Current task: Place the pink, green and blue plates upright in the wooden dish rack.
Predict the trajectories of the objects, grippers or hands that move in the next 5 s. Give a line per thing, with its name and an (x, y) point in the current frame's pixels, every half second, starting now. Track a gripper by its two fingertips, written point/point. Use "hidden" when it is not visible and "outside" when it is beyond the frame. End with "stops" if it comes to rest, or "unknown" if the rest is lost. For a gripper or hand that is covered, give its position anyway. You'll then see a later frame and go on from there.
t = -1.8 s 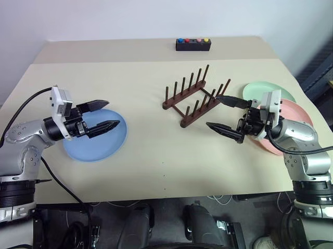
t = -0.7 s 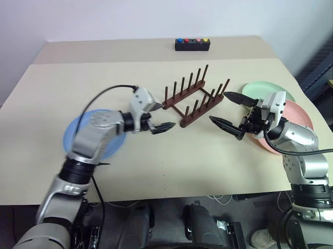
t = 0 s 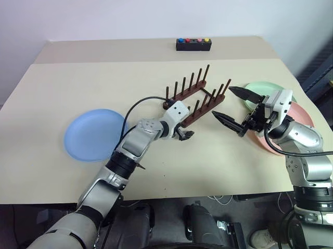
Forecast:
wooden dish rack: (196, 98) (197, 98) (196, 98) (198, 100) (201, 105) (199, 107) (198, 109) stops
left gripper: (181, 115)/(194, 133) (184, 123)/(188, 127) (176, 121)/(180, 124) (171, 119)/(174, 124) (169, 120)/(171, 127) (168, 122)/(170, 130) (168, 122)/(170, 134) (165, 111)/(166, 129) (162, 109)/(163, 125) (170, 132)/(171, 138) (173, 138)/(174, 140)
right gripper: (228, 88)/(212, 111) (232, 86)/(215, 110) (251, 70)/(229, 92) (250, 75)/(230, 98) (237, 102)/(226, 125) (240, 113)/(231, 137) (239, 112)/(230, 136) (237, 112)/(228, 136) (232, 118)/(224, 136) (224, 130)/(221, 137) (218, 133)/(217, 135)

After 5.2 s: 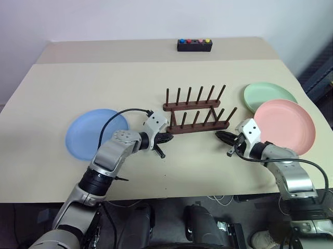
wooden dish rack: (198, 110) (198, 107) (197, 101) (196, 94) stops
pink plate: (283, 127) (283, 127) (283, 127) (283, 127) (283, 127) (283, 127) (283, 127) (283, 127) (283, 127) (284, 125) (288, 115)
left gripper: (172, 135)/(173, 137) (172, 127)/(173, 129) (169, 120)/(170, 122) (166, 112)/(167, 114) (166, 113)/(167, 114) (153, 106)/(157, 112) (135, 92)/(142, 107) (143, 88)/(146, 109) (151, 88)/(152, 114) (152, 90)/(153, 116) (151, 91)/(152, 117)
right gripper: (216, 132)/(215, 133) (215, 130)/(214, 131) (213, 121)/(212, 123) (209, 114)/(208, 115) (205, 111)/(205, 113) (210, 108)/(205, 116) (227, 99)/(216, 118) (252, 113)/(236, 129) (271, 135)/(256, 148) (270, 139)/(262, 147) (276, 131)/(272, 134)

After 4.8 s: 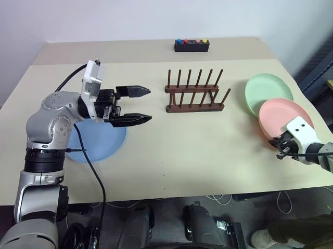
pink plate: (286, 122) (290, 105) (281, 48) (259, 38) (245, 47) (238, 58) (232, 68) (228, 73) stops
green plate: (269, 96) (264, 101) stops
left gripper: (151, 91)/(152, 117) (150, 91)/(152, 117) (146, 74)/(153, 99) (141, 78)/(151, 103) (140, 80)/(150, 106) (140, 81)/(150, 107) (140, 81)/(150, 107) (140, 82)/(150, 107) (141, 82)/(151, 108) (147, 88)/(155, 113) (154, 100)/(160, 123)
right gripper: (272, 139)/(268, 142) (281, 119)/(277, 121) (278, 56)/(275, 57) (273, 30)/(270, 31) (261, 38)/(258, 39) (252, 50)/(249, 51) (245, 61)/(242, 62) (242, 63)/(241, 66) (271, 54)/(259, 59) (281, 73)/(263, 82) (264, 101)/(254, 108)

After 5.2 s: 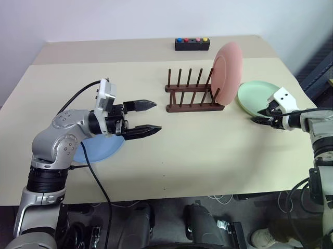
pink plate: (227, 74) (227, 74) (227, 74) (227, 74) (227, 74) (227, 74) (227, 74) (228, 73) (240, 76) stops
green plate: (265, 101) (271, 98) (281, 37) (260, 4) (235, 17) (220, 37) (213, 46) (211, 56) (207, 69) (206, 73) (206, 73)
left gripper: (157, 104)/(162, 128) (156, 103)/(161, 126) (154, 93)/(162, 116) (151, 90)/(160, 112) (148, 89)/(157, 111) stops
right gripper: (258, 112)/(251, 119) (260, 105)/(256, 108) (279, 34)/(277, 35) (282, 0)/(279, 0) (258, 7)/(255, 7) (239, 22)/(236, 23) (229, 34)/(226, 35) (224, 46)/(221, 47) (218, 60)/(215, 60) (215, 63)/(212, 63) (237, 23)/(227, 26)

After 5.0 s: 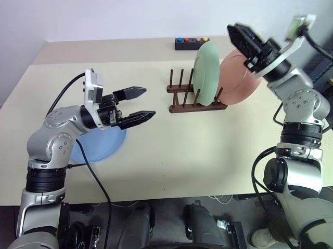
blue plate: (95, 135) (95, 135) (95, 135) (93, 136) (93, 136) (99, 130) (112, 116) (106, 67) (102, 32) (115, 33) (128, 35)
left gripper: (147, 90)/(156, 112) (123, 80)/(136, 98) (55, 106)/(62, 105) (52, 127)/(72, 121) (62, 137)/(76, 134) (76, 135)/(79, 134) (86, 119)/(89, 118) (85, 85)/(86, 83) (85, 61)/(85, 58) (100, 67)/(100, 63) (115, 73)/(115, 69)
right gripper: (237, 23)/(227, 26) (208, 68)/(203, 101) (201, 87)/(202, 118) (196, 86)/(196, 117) (197, 88)/(196, 117) (198, 88)/(196, 116) (199, 87)/(197, 116) (201, 79)/(195, 110) (203, 70)/(192, 104) (190, 80)/(183, 95) (177, 91)/(174, 86)

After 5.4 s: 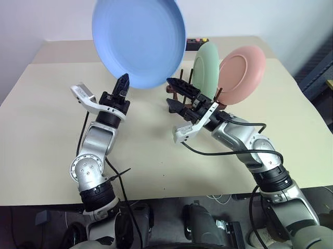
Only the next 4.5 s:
blue plate: (139, 36) (148, 39) (160, 44) (169, 48) (172, 48) (176, 48) (194, 15) (207, 3) (200, 30) (191, 47)
left gripper: (126, 77)/(127, 74) (132, 78)/(133, 74) (137, 78)/(138, 75) (140, 78)/(142, 74) (136, 76)/(145, 71) (131, 75)/(149, 68) (115, 80)/(130, 83) (116, 88)/(130, 99) (119, 95)/(131, 111) (114, 91)/(127, 110)
right gripper: (166, 99)/(167, 79) (167, 95)/(166, 81) (168, 93)/(166, 84) (169, 90)/(167, 87) (171, 92)/(169, 88) (173, 93)/(171, 90) (175, 51)/(177, 47) (209, 8)/(208, 7) (208, 21)/(205, 21) (198, 39)/(195, 40)

